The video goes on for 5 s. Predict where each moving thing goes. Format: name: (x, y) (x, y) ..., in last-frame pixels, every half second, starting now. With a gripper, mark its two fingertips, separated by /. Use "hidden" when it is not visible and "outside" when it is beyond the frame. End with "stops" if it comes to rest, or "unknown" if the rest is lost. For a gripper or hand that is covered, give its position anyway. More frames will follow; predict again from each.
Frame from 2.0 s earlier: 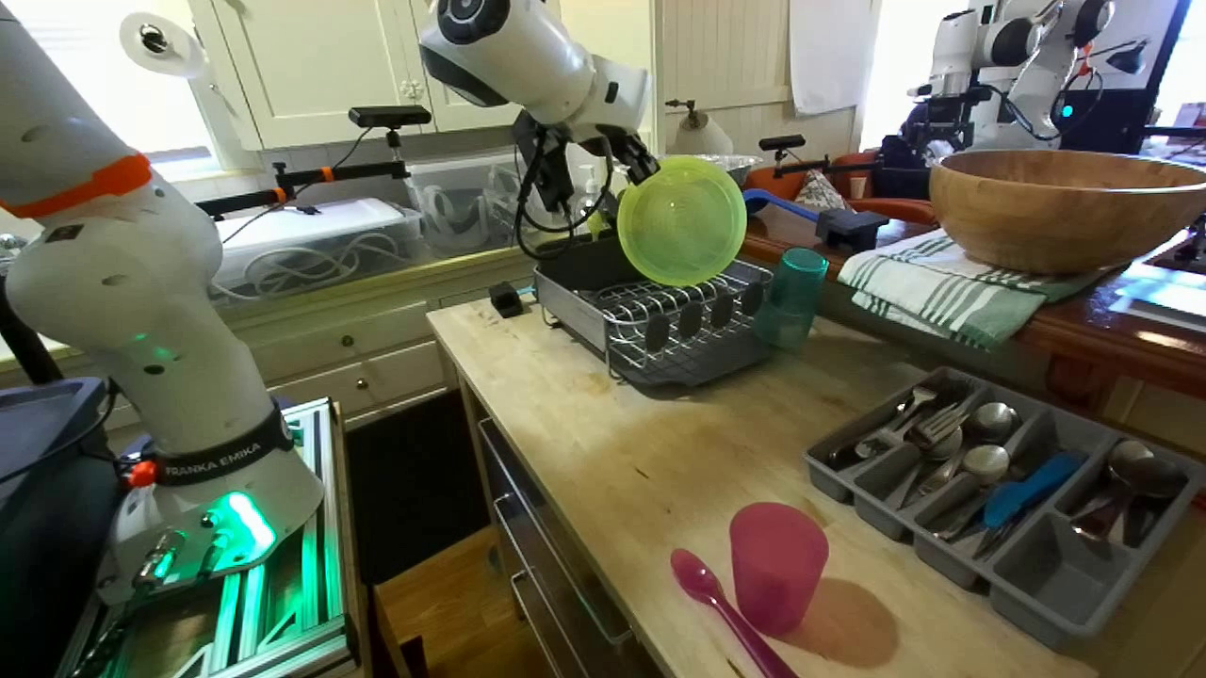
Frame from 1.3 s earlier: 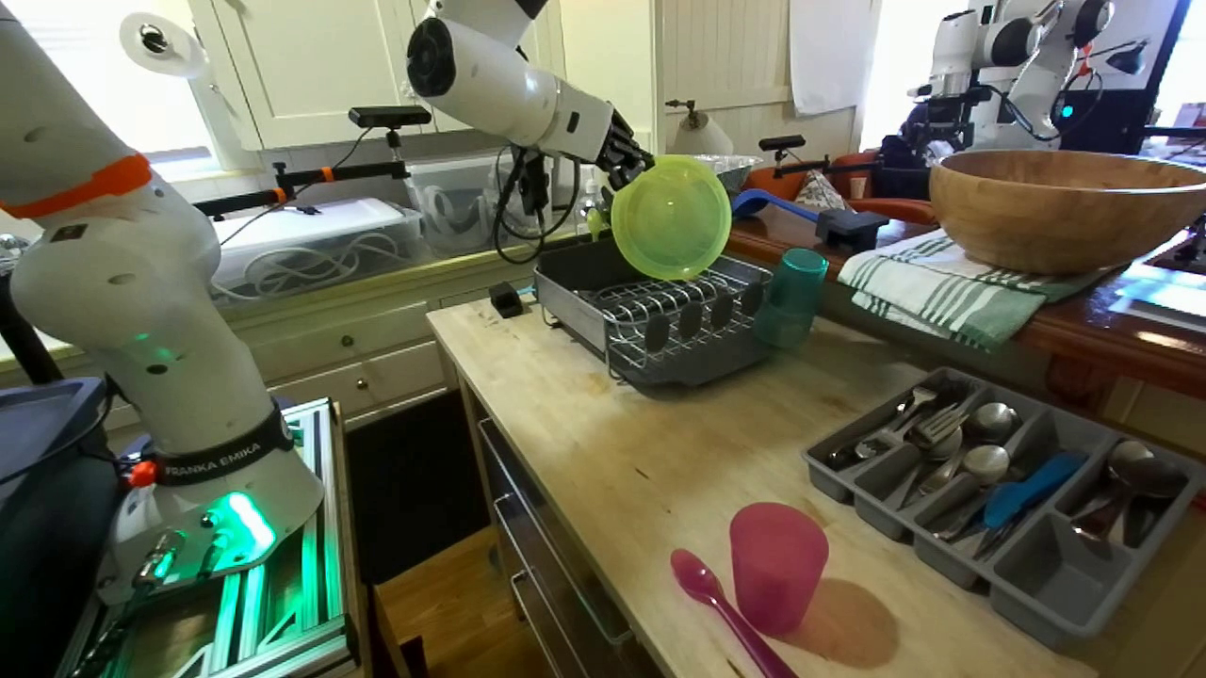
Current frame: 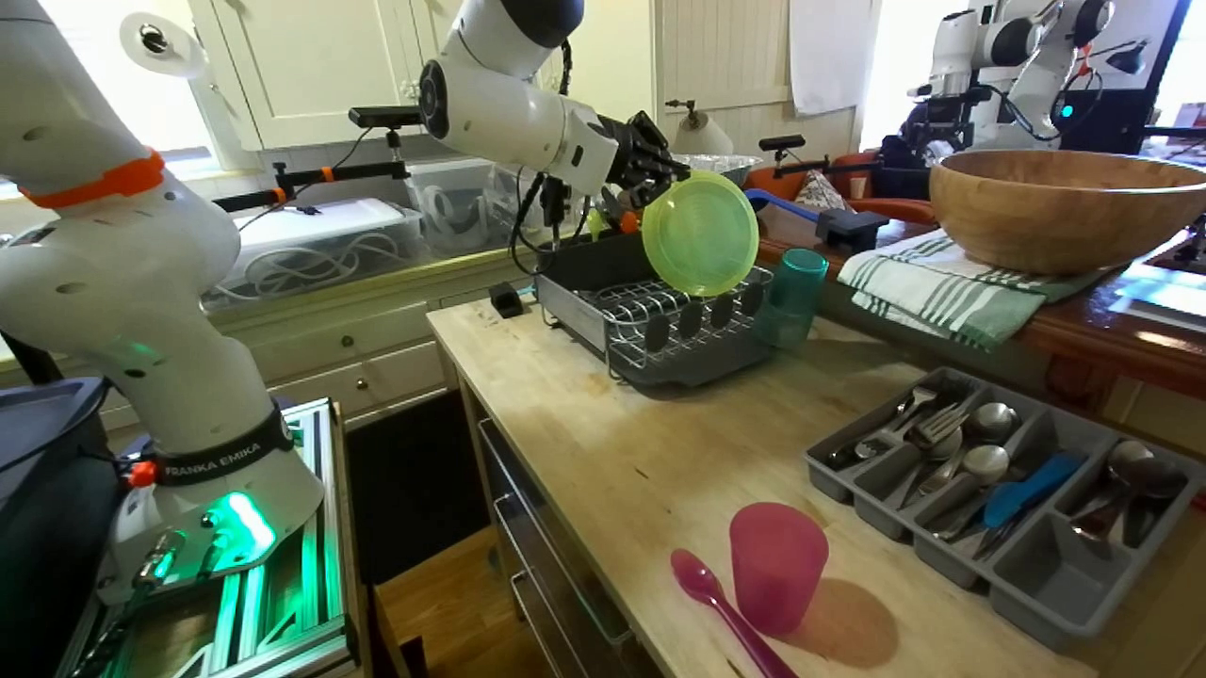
green plastic plate: (701, 234) (683, 232) (683, 234) (685, 236) (688, 237) (686, 240) (674, 246) (674, 250) (685, 253) (692, 257) (692, 260)
gripper: (684, 177)/(684, 174) (668, 178)/(667, 176) (672, 184)/(672, 181) (669, 188)/(669, 185) (678, 183)/(677, 180) (675, 190)/(675, 187) (662, 196)/(662, 193) (667, 205)/(667, 203) (686, 210)/(686, 208) stops

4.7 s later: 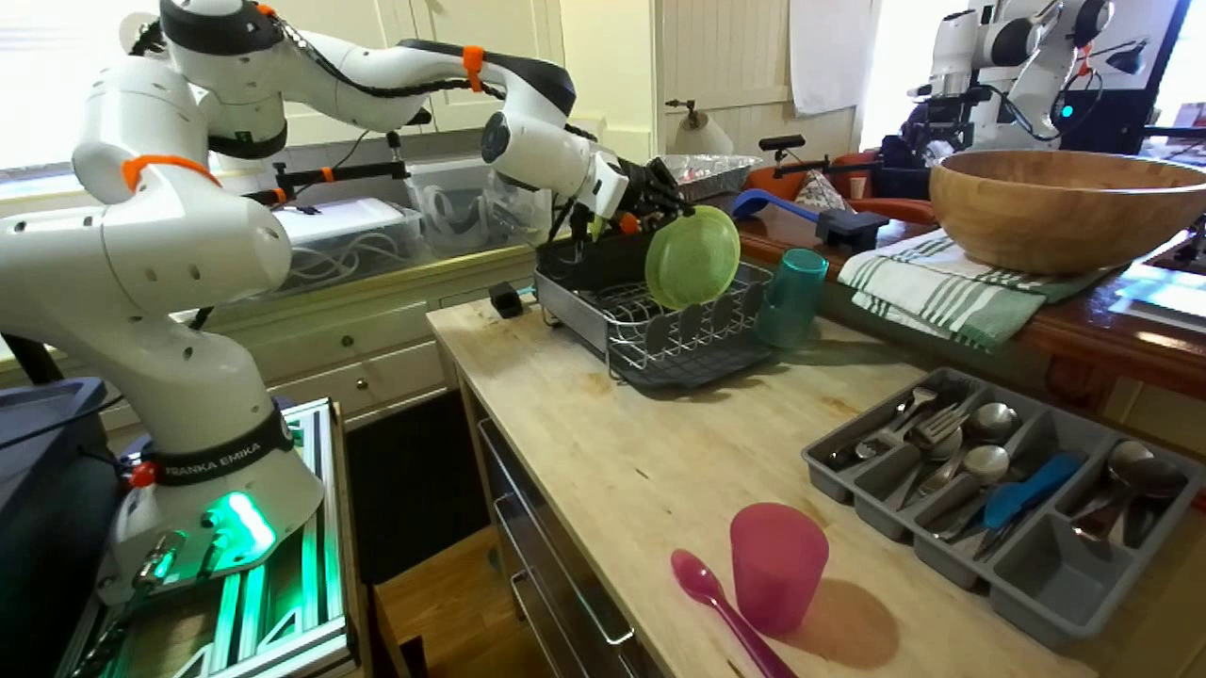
gripper: (690, 217)/(691, 215) (690, 218)/(690, 215) (683, 223)/(683, 220) (670, 231)/(671, 223) (667, 234)/(673, 197) (665, 220)/(672, 169) (667, 211)/(674, 161) (667, 202)/(673, 152) (660, 198)/(664, 152) (651, 196)/(650, 155) (641, 196)/(635, 157)

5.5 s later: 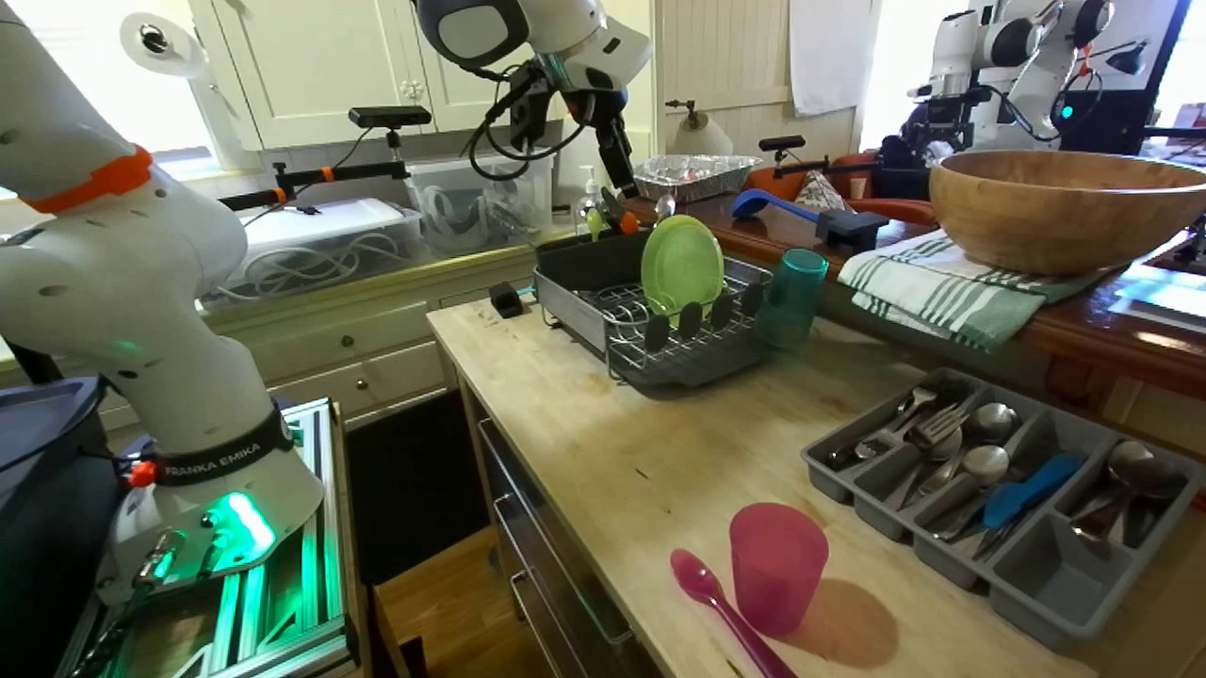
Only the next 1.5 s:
gripper: (633, 196)/(625, 157) (637, 196)/(623, 163) (639, 201)/(617, 178) (637, 202)/(612, 182)

